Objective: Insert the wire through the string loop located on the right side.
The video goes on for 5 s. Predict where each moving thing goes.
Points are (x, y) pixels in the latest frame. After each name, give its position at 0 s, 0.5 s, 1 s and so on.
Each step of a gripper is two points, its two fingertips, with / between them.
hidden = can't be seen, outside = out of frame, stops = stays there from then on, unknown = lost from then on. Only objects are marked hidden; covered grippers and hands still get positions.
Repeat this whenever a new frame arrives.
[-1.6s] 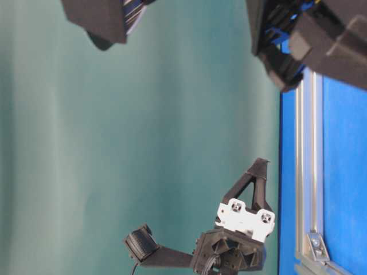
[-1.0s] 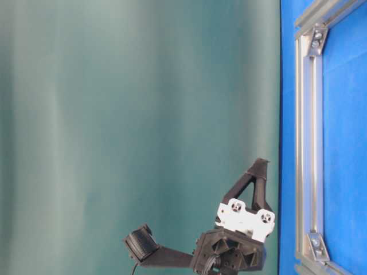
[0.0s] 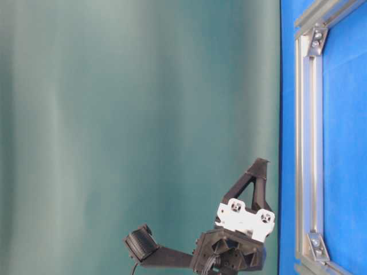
left gripper: (263, 160)/(261, 159) (263, 160)/(261, 159) (263, 160)/(261, 159) (263, 160)/(261, 159) (263, 160)/(261, 159) (263, 160)/(261, 159) (264, 159)/(262, 159) (275, 156)/(273, 155) (318, 151)/(315, 150) (351, 132)/(346, 130) (351, 67)/(346, 65)

